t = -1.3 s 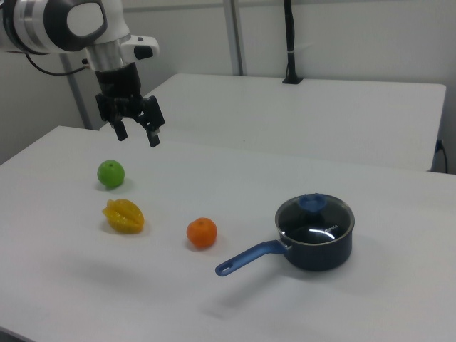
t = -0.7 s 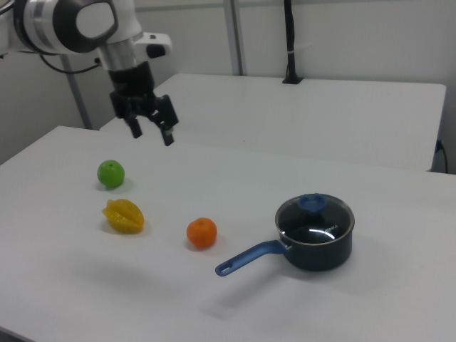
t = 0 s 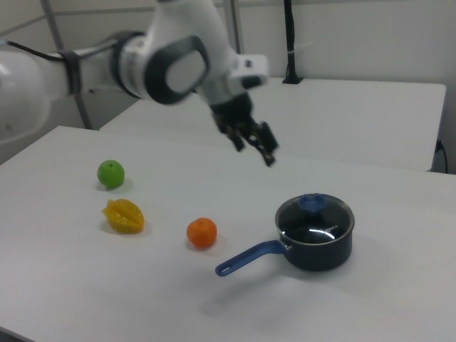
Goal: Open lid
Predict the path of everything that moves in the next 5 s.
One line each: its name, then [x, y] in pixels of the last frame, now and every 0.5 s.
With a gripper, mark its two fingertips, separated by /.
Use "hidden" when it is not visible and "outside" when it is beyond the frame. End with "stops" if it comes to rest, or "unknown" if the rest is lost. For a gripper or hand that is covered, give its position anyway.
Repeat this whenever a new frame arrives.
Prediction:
glass lid with blue knob: [314, 218] [314, 218] [314, 218] [314, 218] [313, 214] [310, 206] [282, 203] [237, 202] [191, 201] [181, 203] [180, 205]
gripper: [271, 162]/[243, 150] [317, 189]/[289, 173] [324, 210]/[297, 195] [326, 211]/[299, 196] [324, 212]/[303, 200] [324, 206]/[305, 196] [287, 185]/[269, 177] [238, 184]/[223, 177] [195, 190]/[180, 183] [182, 197]/[168, 191] [187, 197]/[167, 190]

